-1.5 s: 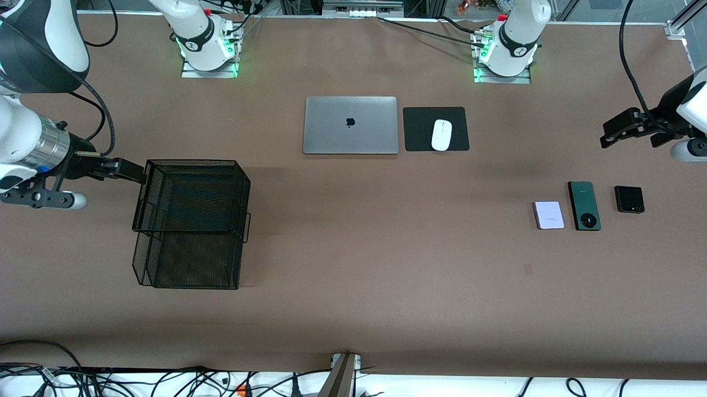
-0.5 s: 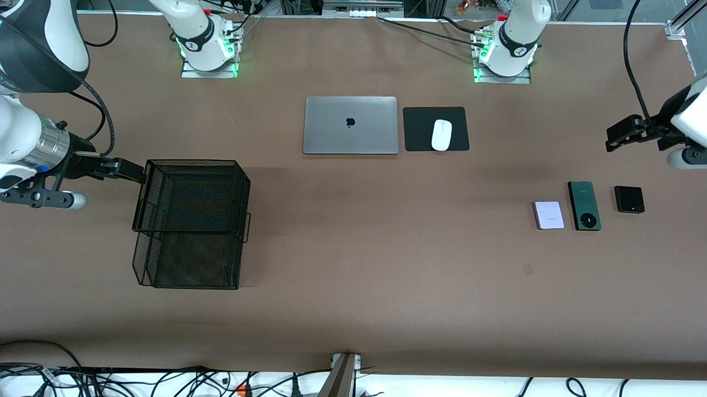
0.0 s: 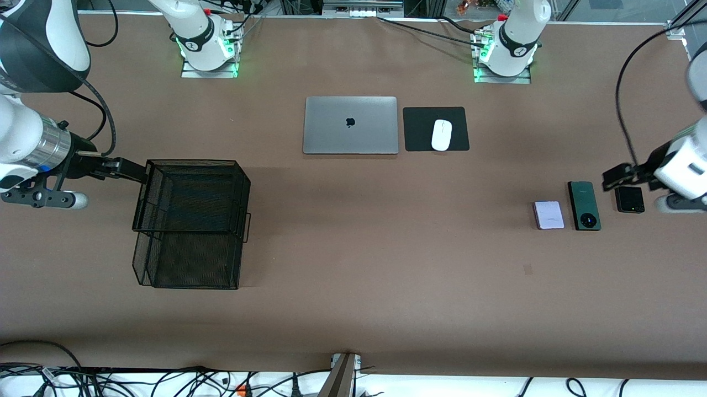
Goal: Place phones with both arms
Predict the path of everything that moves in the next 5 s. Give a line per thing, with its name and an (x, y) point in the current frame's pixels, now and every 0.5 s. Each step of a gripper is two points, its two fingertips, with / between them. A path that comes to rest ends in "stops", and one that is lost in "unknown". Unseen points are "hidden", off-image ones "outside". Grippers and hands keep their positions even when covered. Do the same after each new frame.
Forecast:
robot's left gripper: (605, 187)/(648, 186) (577, 209)/(612, 209) (553, 219)/(584, 218) (542, 220)/(571, 218) (537, 218)/(564, 214) (534, 218)/(560, 215) (536, 218)/(559, 215) (531, 232)/(557, 231) (445, 225)/(471, 222) (355, 205)/(380, 201) (319, 204)/(344, 201)

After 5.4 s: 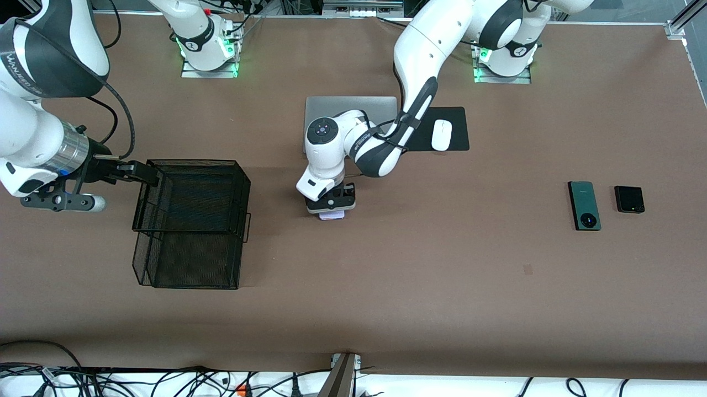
robot's left gripper: (318, 207)/(343, 204) (319, 214)/(347, 210) (360, 221)/(391, 215) (459, 214)/(493, 211) (554, 209)/(589, 210) (596, 207)/(631, 210) (589, 209)/(621, 211) (580, 211)/(610, 212) (574, 208)/(603, 208) (569, 206)/(597, 207) (567, 208)/(595, 209)
robot's right gripper: (117, 181)/(155, 184) (117, 181)/(155, 184) (143, 179)/(181, 179) (251, 177)/(288, 176) (302, 199)/(333, 195) (315, 206)/(344, 202) (317, 209)/(346, 205) (317, 211)/(345, 206) (317, 214)/(345, 209) (320, 216)/(346, 211) (312, 223)/(337, 220)

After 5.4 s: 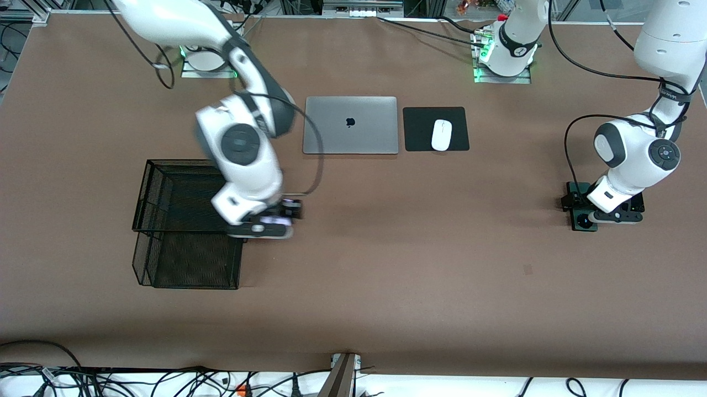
lavender folded phone: (276, 218) (200, 203) (177, 194) (174, 196) (173, 200) stops
green smartphone: (582, 206) (581, 207) (579, 216) (529, 219) (465, 219) (399, 217) (353, 206) (336, 203) stops
robot's left gripper: (566, 210)/(594, 211) (569, 210)/(593, 211) (568, 216)/(592, 218) (538, 236)/(562, 237) (465, 237)/(488, 233) (392, 225)/(415, 220) (336, 206)/(360, 204) (321, 205)/(344, 204) (320, 206)/(346, 204) (340, 221)/(370, 217) (410, 228)/(444, 225)
robot's right gripper: (257, 219)/(287, 221) (173, 207)/(206, 204) (162, 200)/(190, 197) (162, 197)/(190, 194) (158, 201)/(184, 201) (152, 205)/(183, 204) (144, 212)/(177, 211) (133, 208)/(168, 205) (130, 209)/(166, 206) (140, 209)/(176, 205) (207, 195)/(244, 191)

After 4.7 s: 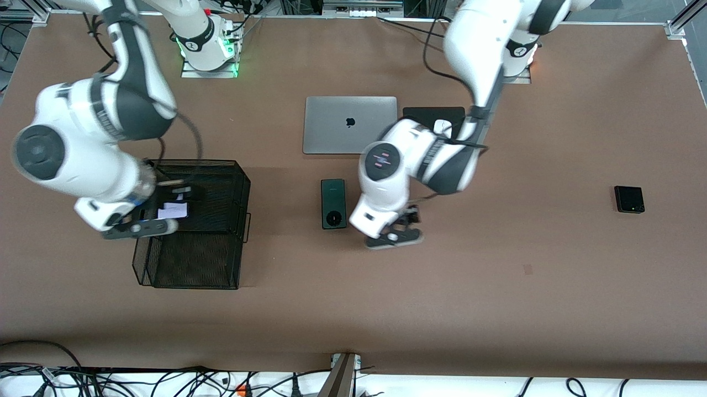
green smartphone: (334, 204) (334, 204) (334, 204) (334, 204) (334, 204) (334, 204) (334, 204) (334, 204) (329, 209) (295, 211) (226, 199)
robot's left gripper: (371, 230)/(403, 225) (451, 220)/(485, 219) (545, 210)/(582, 215) (620, 210)/(658, 217) (636, 198)/(672, 201) (640, 187)/(674, 188) (621, 194)/(653, 196) (620, 195)/(650, 197) (617, 198)/(647, 200) stops
robot's right gripper: (165, 206)/(201, 202) (260, 187)/(295, 184) (309, 195)/(341, 191) (317, 206)/(346, 202) (317, 210)/(345, 206) (317, 210)/(344, 206) (318, 211)/(346, 206) (319, 211)/(346, 206) (323, 213)/(346, 210) (282, 225)/(310, 223) (199, 210)/(230, 208)

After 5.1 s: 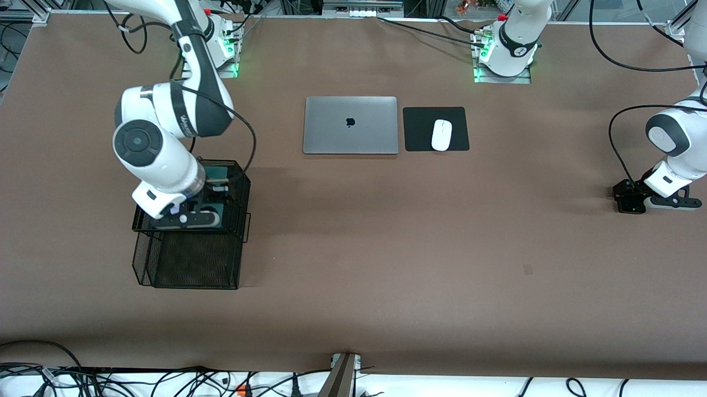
black folded phone: (631, 200) (621, 210) (604, 225) (531, 237) (456, 230) (375, 215) (335, 207) stops
robot's left gripper: (617, 199)/(642, 201) (611, 205)/(635, 208) (596, 222)/(621, 224) (514, 237)/(538, 235) (438, 230)/(461, 224) (365, 217)/(388, 212) (323, 204)/(346, 204) (320, 213)/(348, 213) (379, 235)/(411, 230) (477, 221)/(515, 217) (589, 180)/(636, 181)
robot's right gripper: (195, 203)/(225, 202) (191, 187)/(218, 188) (192, 189)/(219, 189) (189, 194)/(220, 194) (185, 199)/(218, 199) (166, 198)/(202, 199) (161, 200)/(198, 201) (161, 200)/(198, 201) (186, 198)/(222, 198) (273, 196)/(306, 198) (315, 205)/(345, 206)

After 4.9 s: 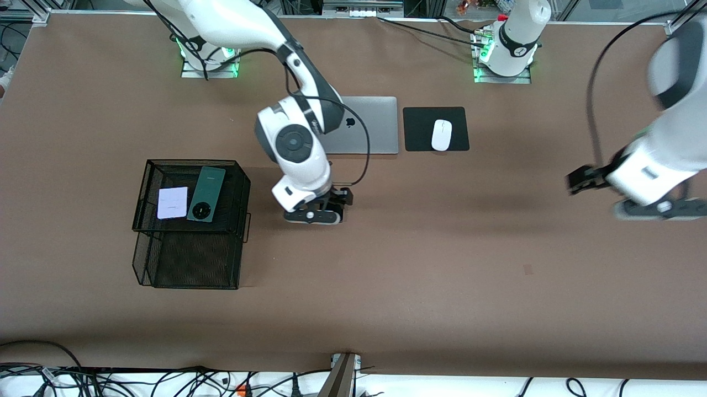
robot's left gripper: (573, 190)/(618, 190) (603, 152)/(651, 155) (606, 135)/(655, 139) (601, 135)/(650, 138) (599, 128)/(648, 132) stops
robot's right gripper: (310, 204)/(342, 206) (314, 210)/(343, 211) (313, 211)/(341, 212) (313, 212)/(341, 213) (314, 213)/(342, 214) (319, 214)/(338, 215) (319, 215)/(339, 215) (323, 214)/(343, 215) (323, 212)/(351, 215) stops

